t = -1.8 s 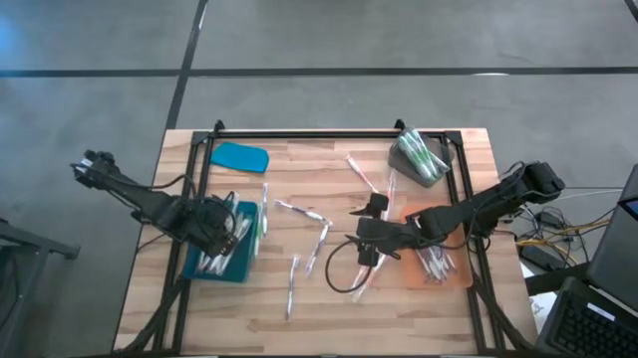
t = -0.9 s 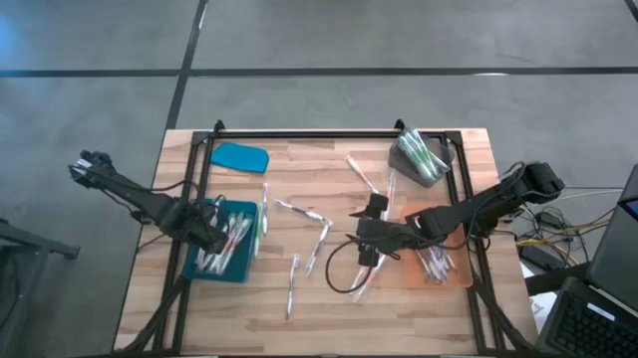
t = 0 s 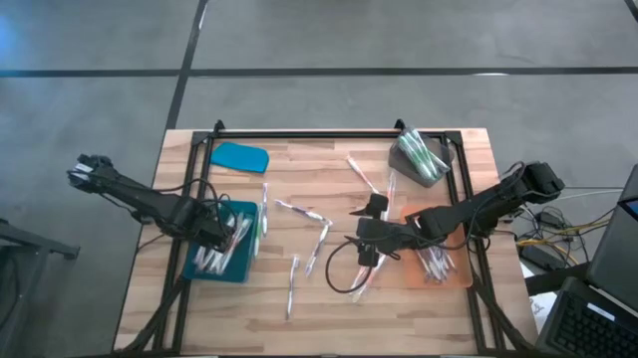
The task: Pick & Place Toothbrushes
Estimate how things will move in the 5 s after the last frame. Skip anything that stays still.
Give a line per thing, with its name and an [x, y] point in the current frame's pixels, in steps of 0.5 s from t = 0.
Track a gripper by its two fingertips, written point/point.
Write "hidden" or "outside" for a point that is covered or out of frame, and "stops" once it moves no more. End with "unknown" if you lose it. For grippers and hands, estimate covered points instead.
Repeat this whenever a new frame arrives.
wrapped orange toothbrush: [365, 266] [365, 266] [365, 266] [365, 266] [365, 266] [365, 266] [365, 266] [365, 266] [362, 264] [358, 259] [352, 258]
robot's left gripper: [203, 239]/[207, 241] [201, 238]/[209, 241] [209, 240]/[216, 243] [250, 239]/[255, 244] [282, 221]/[284, 229] [305, 225]/[307, 234] [311, 230]/[313, 239] stops
robot's right gripper: [345, 236]/[350, 214] [345, 235]/[350, 215] [346, 234]/[349, 216] [346, 242]/[348, 221] [355, 270]/[351, 251] [362, 275]/[357, 259] [365, 273]/[360, 257] [364, 274]/[360, 262] [362, 273]/[359, 266] [359, 268]/[358, 267] [347, 257]/[347, 256]

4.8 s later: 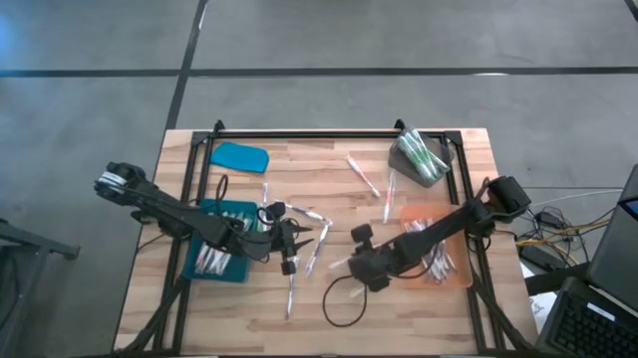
wrapped orange toothbrush: [356, 257] [345, 261] [337, 265] [339, 265] [340, 266] [340, 265] [341, 263] [305, 239] [268, 216] [250, 219] [236, 230]
robot's left gripper: [312, 229]/[314, 238] [312, 229]/[313, 239] [318, 240]/[318, 249] [337, 252]/[337, 261] [347, 256]/[346, 266] [347, 258]/[347, 260] [347, 257]/[347, 259] [320, 233]/[321, 235] [275, 219]/[276, 220] [244, 231]/[245, 232] [226, 242]/[228, 243]
robot's right gripper: [353, 257]/[353, 256] [341, 262]/[341, 260] [337, 264]/[337, 264] [339, 265]/[339, 265] [339, 265]/[339, 265] [339, 265]/[339, 265] [342, 265]/[340, 257] [358, 247]/[358, 231] [361, 231]/[364, 219] stops

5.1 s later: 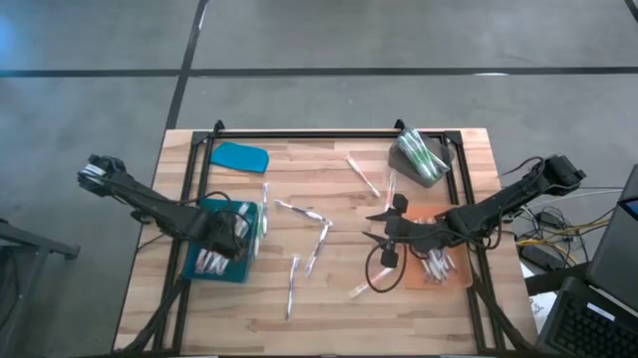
wrapped orange toothbrush: [233, 232] [231, 235] [229, 239] [227, 241] stops
wrapped purple toothbrush: [317, 250] [317, 250] [317, 250] [317, 250] [317, 250] [316, 250] [315, 251] [318, 251] [320, 252] [328, 253] [346, 250]
robot's left gripper: [224, 244]/[225, 245] [222, 251]/[224, 253] [219, 250]/[226, 255] [233, 241]/[239, 247] [254, 228]/[259, 235] [282, 212]/[287, 221] stops
robot's right gripper: [363, 232]/[366, 219] [363, 231]/[366, 219] [361, 232]/[364, 219] [351, 233]/[354, 219] [333, 242]/[333, 230] [327, 246]/[323, 234] [325, 243]/[320, 234] [326, 249]/[321, 240] [330, 253]/[329, 250] [339, 253]/[338, 252] [353, 256]/[353, 255]

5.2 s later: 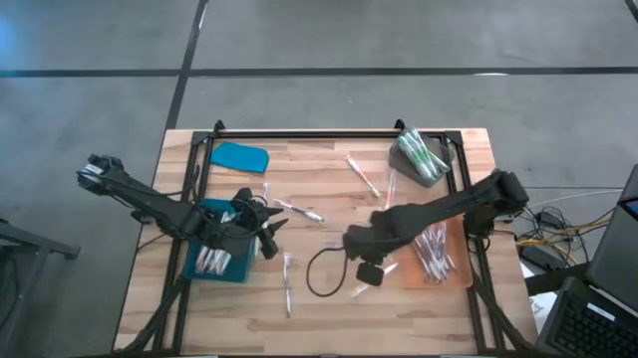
wrapped purple toothbrush: [356, 247] [399, 232] [425, 242] [427, 246] stops
robot's right gripper: [366, 256]/[366, 254] [409, 252]/[410, 251] [436, 251]/[438, 251] [438, 255]/[441, 254] [436, 256]/[442, 253] [426, 255]/[434, 250] [388, 258]/[388, 247] [376, 273]/[374, 263] [376, 283]/[373, 270] [380, 285]/[377, 275] [379, 285]/[378, 282]

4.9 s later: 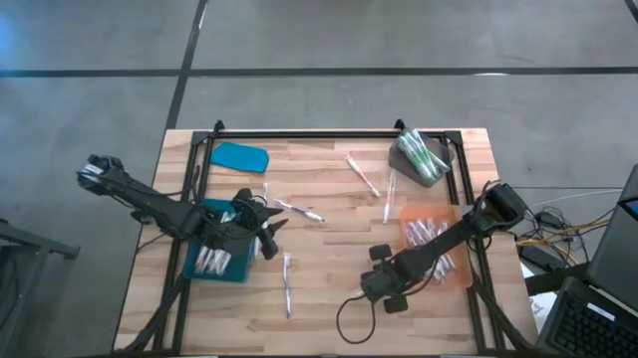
wrapped orange toothbrush: [375, 281] [372, 285] [363, 282] [350, 277] [341, 271] [336, 268] [338, 270] [338, 271] [338, 272] [334, 265] [290, 220]
robot's left gripper: [284, 210]/[288, 219] [284, 210]/[288, 219] [284, 213]/[288, 222] [294, 218]/[297, 229] [303, 240]/[303, 251] [327, 255]/[326, 265] [334, 269]/[332, 280] [338, 274]/[337, 280] [338, 276]/[338, 278] [338, 272]/[338, 274] [307, 215]/[308, 217]
robot's right gripper: [379, 285]/[378, 280] [379, 288]/[379, 287] [371, 287]/[371, 286] [354, 277]/[354, 276] [338, 270]/[338, 270] [338, 269]/[338, 269] [340, 267]/[339, 266] [339, 267]/[339, 266] [339, 267]/[339, 267] [346, 264]/[346, 253] [352, 243]/[357, 226]

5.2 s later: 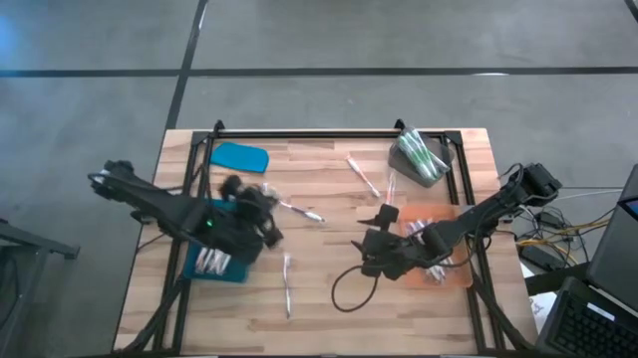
wrapped orange toothbrush: [264, 201] [228, 204] [228, 226] [229, 235] [230, 238] stops
robot's left gripper: [281, 197]/[282, 199] [246, 197]/[248, 198] [232, 213]/[234, 214] [229, 226]/[230, 227] [223, 226]/[227, 229] [221, 226]/[228, 231] [231, 226]/[239, 232] [269, 234]/[274, 239] [266, 248]/[266, 248] [259, 247]/[259, 247] [257, 256]/[257, 257]

